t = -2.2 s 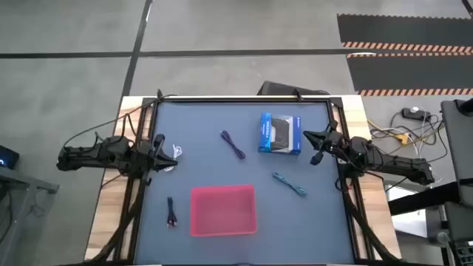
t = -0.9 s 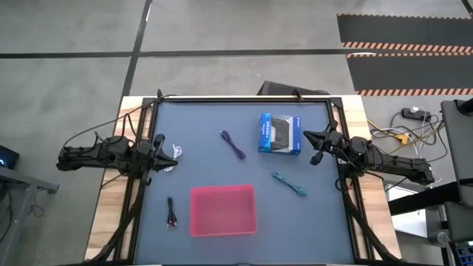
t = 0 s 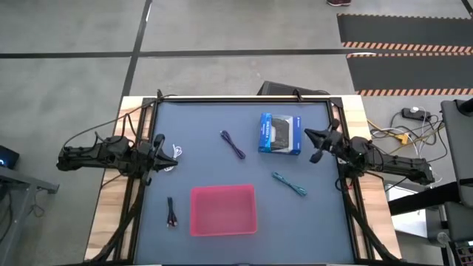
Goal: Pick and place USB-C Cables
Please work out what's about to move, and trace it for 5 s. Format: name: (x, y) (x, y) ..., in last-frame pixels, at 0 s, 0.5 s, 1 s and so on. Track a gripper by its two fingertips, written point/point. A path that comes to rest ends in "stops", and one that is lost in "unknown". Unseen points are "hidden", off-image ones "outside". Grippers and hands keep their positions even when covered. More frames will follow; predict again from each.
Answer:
robot's left gripper: (180, 165)/(180, 165) (181, 160)/(181, 160) (154, 134)/(154, 134) (125, 127)/(125, 127) (158, 105)/(158, 105) (199, 135)/(199, 135) (199, 159)/(199, 159) (185, 153)/(185, 153) (188, 154)/(188, 154) (182, 158)/(182, 158) (176, 159)/(176, 159)
robot's right gripper: (303, 131)/(303, 131) (305, 127)/(305, 127) (313, 116)/(313, 116) (301, 109)/(301, 109) (290, 102)/(290, 102) (286, 97)/(286, 97) stops

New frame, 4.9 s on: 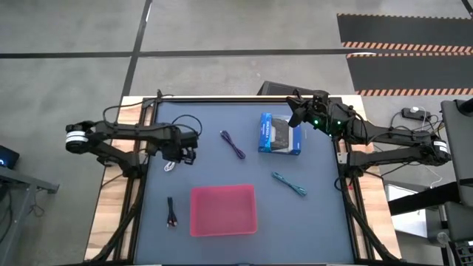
white coiled cable: (174, 157) (174, 157) (174, 157) (175, 158) (177, 156) (185, 156) (196, 173) (205, 189) (212, 199) (220, 203) (224, 202)
robot's left gripper: (176, 160)/(176, 160) (172, 155)/(179, 158) (170, 157)/(178, 160) (175, 159)/(178, 160) (178, 158)/(179, 158) (189, 152)/(190, 152) (203, 170)/(203, 171) (207, 193)/(207, 194) (215, 203)/(216, 204) (227, 206)/(227, 207) (227, 198)/(227, 199)
robot's right gripper: (286, 97)/(286, 97) (286, 97)/(286, 97) (286, 97)/(286, 97) (286, 97)/(286, 97) (286, 97)/(286, 97) (286, 97)/(286, 97) (282, 102)/(282, 102) (284, 118)/(284, 118) (303, 137)/(303, 137) (313, 157)/(313, 157) (313, 159)/(313, 159)

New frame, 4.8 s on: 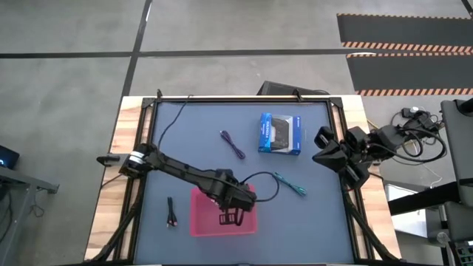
robot's left gripper: (229, 199)/(229, 200) (223, 200)/(223, 202) (222, 199)/(222, 201) (221, 201)/(221, 202) (220, 199)/(220, 202) (220, 199)/(220, 202) (220, 198)/(220, 203) (220, 196)/(220, 204) (220, 185)/(222, 194) (223, 155)/(227, 164) (220, 148)/(225, 157)
robot's right gripper: (313, 158)/(313, 158) (312, 159)/(312, 159) (309, 158)/(309, 158) (308, 158)/(308, 158) (308, 156)/(308, 156) (307, 157)/(307, 157) (304, 159)/(304, 159) (304, 160)/(304, 160) (293, 167)/(293, 167) (284, 176)/(284, 176) (313, 189)/(313, 189)

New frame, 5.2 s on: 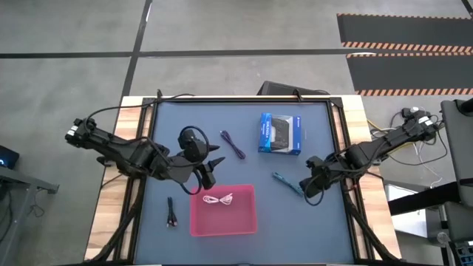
teal coiled cable: (290, 184) (290, 184) (290, 184) (290, 184) (290, 184) (290, 185) (280, 176) (267, 165) stops
robot's left gripper: (220, 147)/(225, 156) (219, 142)/(225, 150) (219, 140)/(224, 148) (215, 135)/(221, 143) (213, 133)/(219, 142) (214, 133)/(220, 142) (218, 134)/(223, 142) (234, 148)/(238, 157) (248, 157)/(252, 166) (263, 160)/(267, 168) (267, 161)/(270, 166)
robot's right gripper: (307, 192)/(307, 192) (292, 187)/(292, 187) (290, 183)/(293, 180) (281, 180)/(285, 174) (281, 183)/(285, 178) (283, 181)/(283, 181) (274, 171)/(274, 170) (261, 158)/(261, 158) stops

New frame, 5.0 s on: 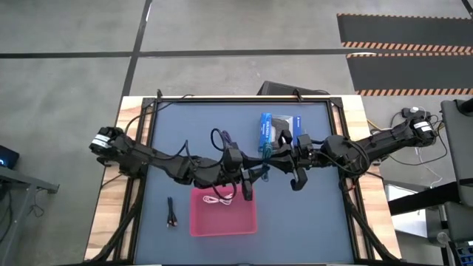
teal coiled cable: (266, 162) (266, 163) (260, 163) (235, 174) (216, 196) (219, 206) (224, 208) hidden hidden (222, 209) (222, 210)
robot's left gripper: (267, 161)/(270, 166) (269, 164)/(269, 165) (264, 166)/(264, 167) (233, 181)/(233, 182) (205, 204)/(205, 205) (212, 205)/(212, 206) (221, 207)/(221, 208) (216, 205)/(216, 206) (218, 207)/(218, 208) stops
robot's right gripper: (264, 158)/(263, 157) (264, 159)/(263, 156) (273, 158)/(270, 150) (286, 146)/(285, 139) (287, 139)/(287, 131) (286, 137)/(287, 130) (285, 139)/(286, 131) stops

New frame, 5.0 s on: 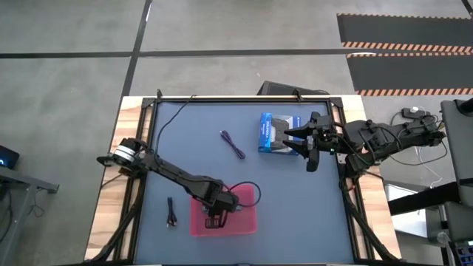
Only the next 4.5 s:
robot's left gripper: (218, 210)/(218, 211) (218, 209)/(218, 211) (218, 208)/(218, 213) (216, 204)/(217, 212) (195, 190)/(200, 196) (178, 192)/(184, 195) (167, 201)/(175, 203) (165, 206)/(173, 207) (166, 208)/(173, 209) (170, 208)/(171, 208)

